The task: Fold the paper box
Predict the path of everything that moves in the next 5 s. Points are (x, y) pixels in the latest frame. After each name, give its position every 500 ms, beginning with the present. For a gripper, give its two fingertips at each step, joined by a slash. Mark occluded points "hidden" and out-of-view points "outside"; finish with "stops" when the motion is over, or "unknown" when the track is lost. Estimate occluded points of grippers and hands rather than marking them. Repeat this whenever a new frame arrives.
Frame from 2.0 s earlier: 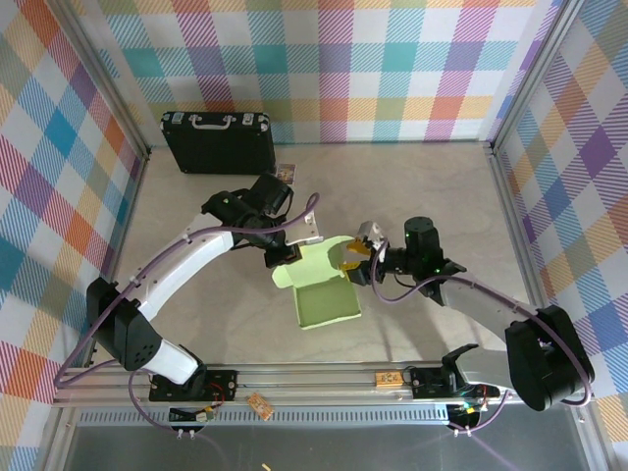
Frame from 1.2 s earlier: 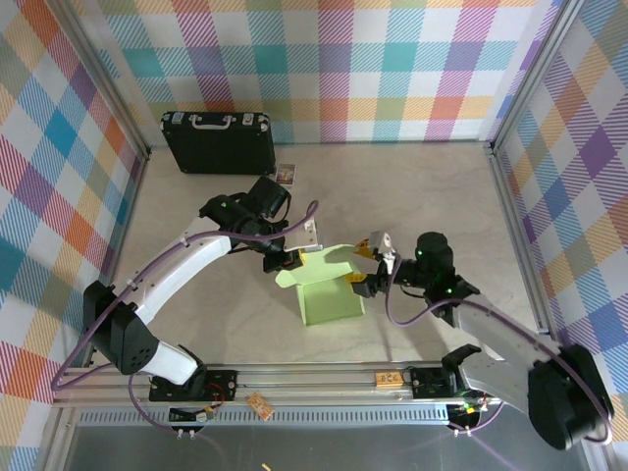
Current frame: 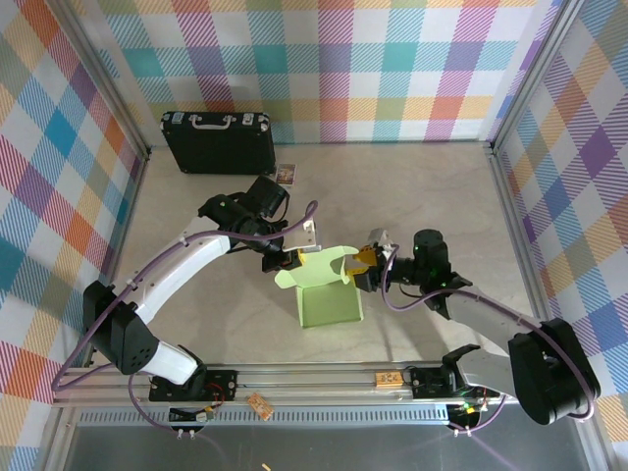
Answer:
robot's left gripper: (302, 262)/(302, 263) (302, 266)/(302, 267) (302, 259)/(302, 266) (215, 217)/(248, 222) (247, 253)/(266, 253) (273, 251)/(282, 258) (283, 258)/(290, 270) (297, 262)/(300, 274) (303, 268)/(303, 269) stops
robot's right gripper: (347, 273)/(353, 258) (340, 274)/(340, 270) (340, 273)/(340, 272) (343, 263)/(344, 263) (348, 257)/(348, 256) stops

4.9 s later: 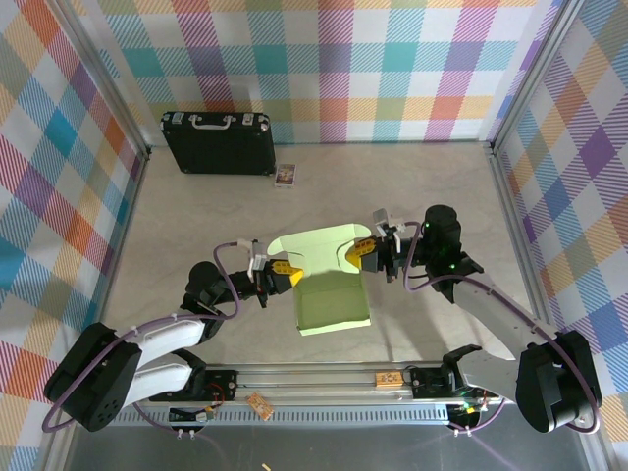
robot's left gripper: (302, 270)/(303, 271) (301, 271)/(301, 271) (301, 276)/(302, 276) (303, 271)/(303, 271) (302, 269)/(304, 275) (290, 256)/(302, 278) (269, 255)/(290, 273) (268, 265)/(286, 267) (281, 283)/(299, 281) (286, 288)/(302, 287) (286, 288)/(302, 288)
robot's right gripper: (347, 257)/(347, 257) (344, 258)/(344, 258) (341, 266)/(346, 247) (358, 244)/(381, 227) (345, 223)/(369, 223) (343, 243)/(363, 243) (346, 256)/(365, 257) (346, 263)/(365, 263) (344, 278)/(363, 277) (345, 277)/(365, 276) (349, 276)/(367, 273)

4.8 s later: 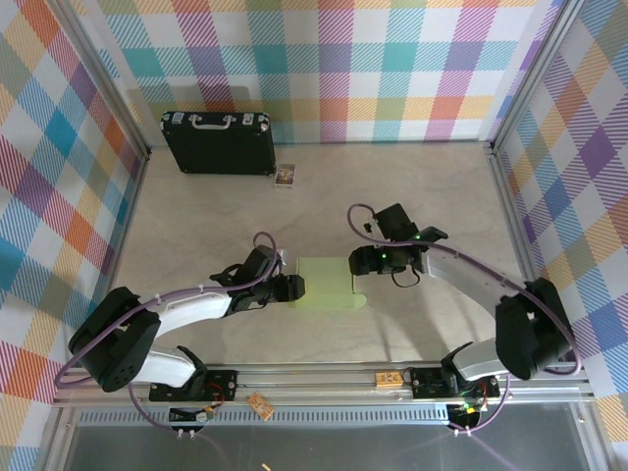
light green paper box: (327, 284) (327, 284) (327, 285) (328, 285) (327, 284) (321, 280) (315, 278) stops
robot's left gripper: (286, 288)/(302, 287) (287, 288)/(302, 288) (289, 288)/(304, 287) (291, 287)/(306, 286) (293, 289)/(308, 288) (294, 290)/(309, 289) (285, 281)/(305, 279) (269, 294)/(288, 291) (281, 299)/(299, 295) (286, 293)/(303, 290) (292, 292)/(308, 290)
robot's right gripper: (354, 267)/(375, 265) (343, 303)/(361, 300) (341, 307)/(358, 304) (341, 310)/(353, 308) (340, 305)/(351, 305) (340, 299)/(347, 300) (340, 298)/(342, 298) (338, 295)/(339, 295) stops

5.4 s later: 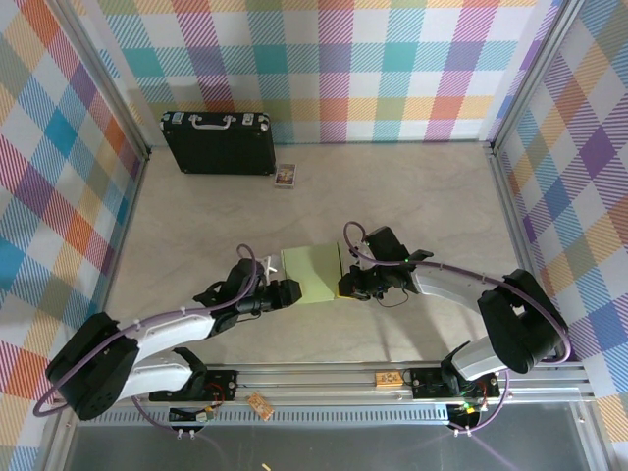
robot's left gripper: (291, 293)/(302, 290) (292, 290)/(294, 289) (293, 292)/(293, 292) (283, 294)/(300, 288) (274, 279)/(296, 275) (275, 276)/(296, 276) (276, 281)/(295, 280) (280, 280)/(297, 278) stops
robot's right gripper: (337, 295)/(339, 295) (338, 294)/(340, 295) (338, 295)/(340, 295) (337, 295)/(347, 298) (339, 282)/(357, 285) (343, 282)/(361, 283) (346, 286)/(365, 286) (348, 284)/(363, 284) (348, 289)/(355, 289) stops

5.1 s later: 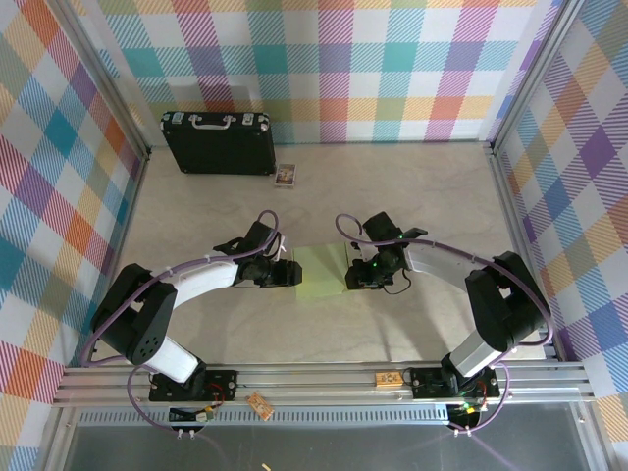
robot's right gripper: (349, 287)/(355, 287) (349, 287)/(353, 287) (347, 287)/(355, 286) (348, 286)/(355, 285) (348, 288)/(354, 287) (348, 288)/(353, 287) (348, 285)/(355, 284) (349, 283)/(360, 280) (348, 278)/(359, 274) (341, 266)/(357, 258) (339, 264)/(353, 260)

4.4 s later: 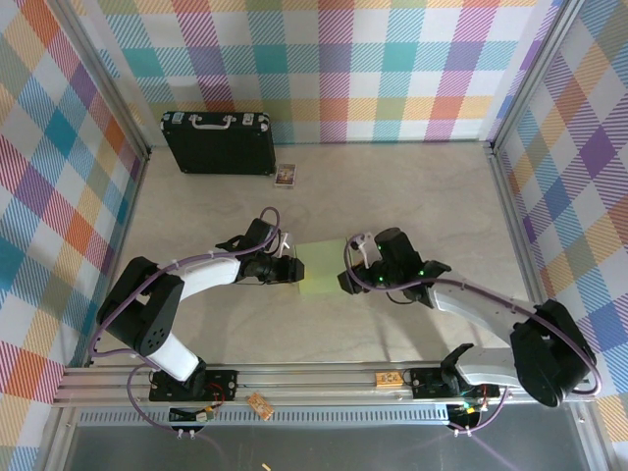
robot's left gripper: (291, 276)/(302, 275) (291, 276)/(302, 275) (282, 282)/(295, 279) (297, 292)/(307, 289) (297, 292)/(308, 290) (297, 290)/(307, 287) (294, 288)/(305, 286) (292, 285)/(302, 285) (287, 279)/(299, 280) (282, 271)/(296, 274) (283, 267)/(296, 273)
robot's right gripper: (340, 277)/(356, 267) (341, 262)/(356, 258) (338, 263)/(351, 260) (338, 263)/(350, 260) (338, 263)/(349, 261) (337, 263)/(349, 261) stops

